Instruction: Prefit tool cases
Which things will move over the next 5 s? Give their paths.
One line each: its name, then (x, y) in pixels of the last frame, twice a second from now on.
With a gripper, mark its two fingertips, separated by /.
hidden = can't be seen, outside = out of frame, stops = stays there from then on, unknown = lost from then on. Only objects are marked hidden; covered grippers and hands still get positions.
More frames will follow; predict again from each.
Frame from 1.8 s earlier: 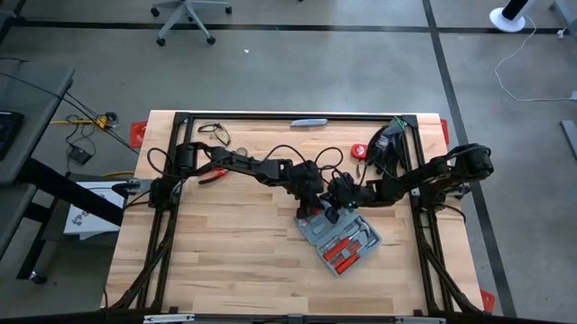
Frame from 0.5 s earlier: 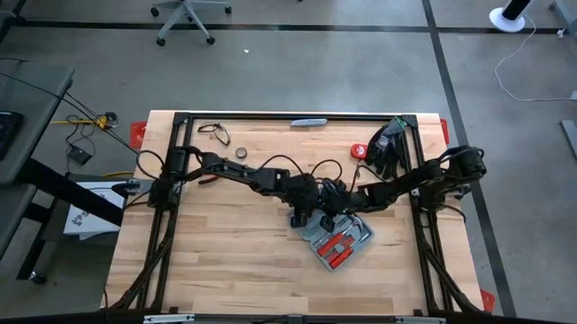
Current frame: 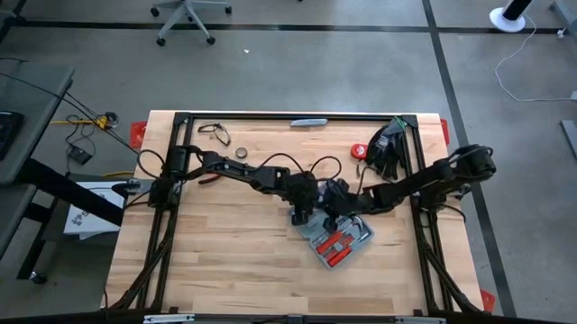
open gray tool case with red tools: (331, 226) (331, 226) (331, 226) (329, 224) (328, 224) (329, 225) (335, 232) (318, 223) (318, 223) (316, 222) (313, 219)
robot's left gripper: (311, 205)/(311, 207) (310, 206)/(310, 207) (310, 206)/(310, 208) (309, 206)/(309, 208) (309, 201)/(309, 202) (306, 203)/(306, 204) (314, 208)/(314, 209) (298, 193)/(298, 194) (287, 206)/(287, 206) (280, 207)/(280, 207) (280, 192)/(280, 193)
robot's right gripper: (316, 205)/(316, 205) (316, 206)/(316, 206) (315, 200)/(315, 200) (313, 202)/(313, 202) (313, 202)/(313, 202) (309, 200)/(309, 200) (311, 201)/(311, 201) (310, 191)/(310, 191) (300, 203)/(300, 203) (292, 205)/(292, 205) (285, 197)/(285, 197)

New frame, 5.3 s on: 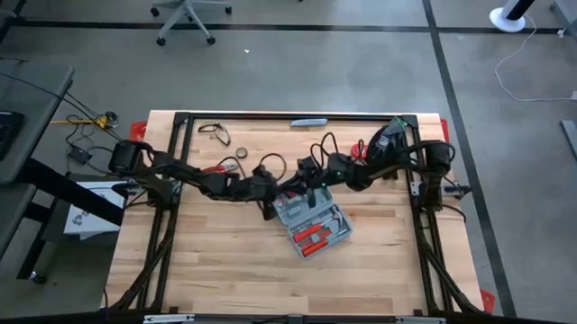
robot's left gripper: (283, 193)/(284, 194) (264, 187)/(264, 188) stops
robot's right gripper: (279, 187)/(279, 187) (271, 195)/(271, 195) (271, 204)/(271, 204) (271, 207)/(271, 207) (271, 208)/(271, 208) (272, 207)/(272, 207) (271, 207)/(271, 207) (276, 205)/(276, 205) (275, 206)/(275, 206) (276, 203)/(276, 203) (274, 211)/(274, 211)

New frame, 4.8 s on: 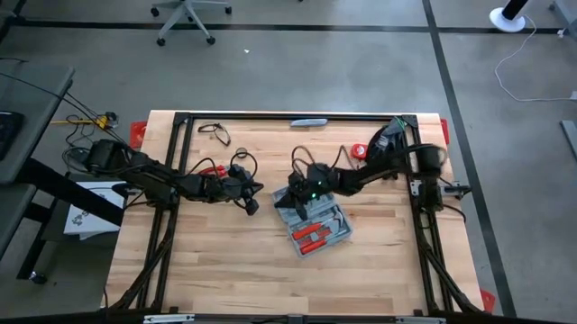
robot's left gripper: (264, 186)/(264, 186) (265, 184)/(266, 185) (297, 185)/(297, 185) (301, 188)/(301, 188) (301, 188)/(301, 188) (304, 187)/(304, 187) (308, 180)/(308, 180) (309, 184)/(309, 184) stops
robot's right gripper: (275, 206)/(275, 206) (276, 205)/(276, 205) (301, 187)/(301, 187) (310, 178)/(310, 178) (327, 179)/(327, 179) (323, 172)/(323, 172) stops

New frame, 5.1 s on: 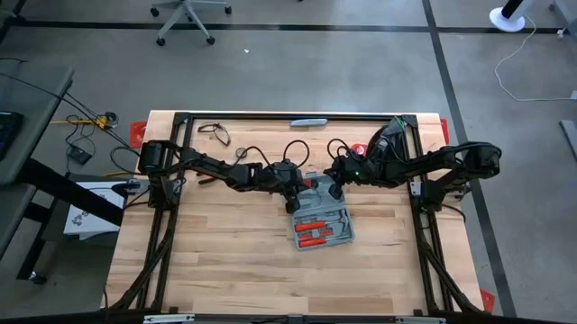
robot's right gripper: (324, 172)/(324, 172) (324, 172)/(324, 171) (323, 173)/(323, 173) (323, 174)/(323, 174) (323, 176)/(323, 176) (321, 179)/(321, 179) (317, 179)/(317, 179) (320, 177)/(320, 177) (316, 184)/(316, 184) (314, 183)/(314, 183) (315, 188)/(315, 188)

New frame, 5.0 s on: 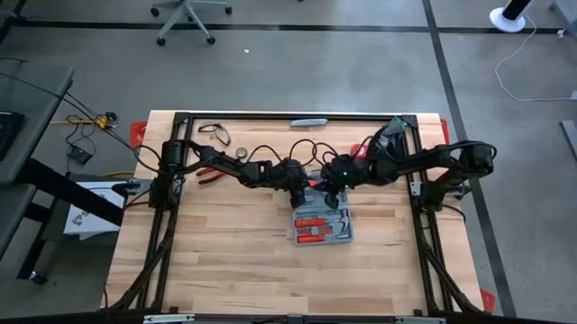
open gray tool case with red tools: (321, 207) (321, 207) (321, 207) (323, 210) (324, 213) (325, 214) (325, 214) (326, 214) stops
robot's right gripper: (315, 188)/(315, 188) (312, 190)/(312, 190) (314, 184)/(314, 184) (319, 182)/(319, 182) (317, 181)/(317, 181) (319, 189)/(319, 189) (319, 189)/(319, 189) (324, 185)/(324, 185) (330, 179)/(330, 179) (321, 181)/(321, 181) (323, 188)/(323, 188)

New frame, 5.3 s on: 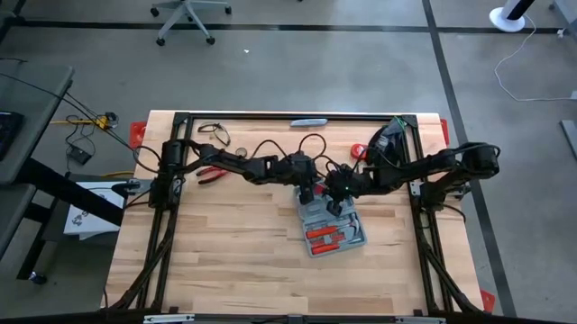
robot's left gripper: (321, 179)/(321, 179) (319, 184)/(319, 184) (317, 188)/(317, 188) (312, 201)/(312, 201) (314, 189)/(314, 189) (316, 191)/(316, 191) (315, 191)/(315, 191) (313, 185)/(313, 185) (314, 191)/(314, 191) (314, 189)/(314, 189) (308, 189)/(308, 189)
robot's right gripper: (323, 191)/(323, 191) (327, 192)/(327, 192) (321, 199)/(321, 199) (319, 196)/(319, 196) (320, 191)/(320, 191) (320, 190)/(320, 190) (325, 183)/(325, 183) (321, 185)/(321, 185) (319, 185)/(319, 185) (307, 181)/(307, 181) (301, 181)/(301, 181)

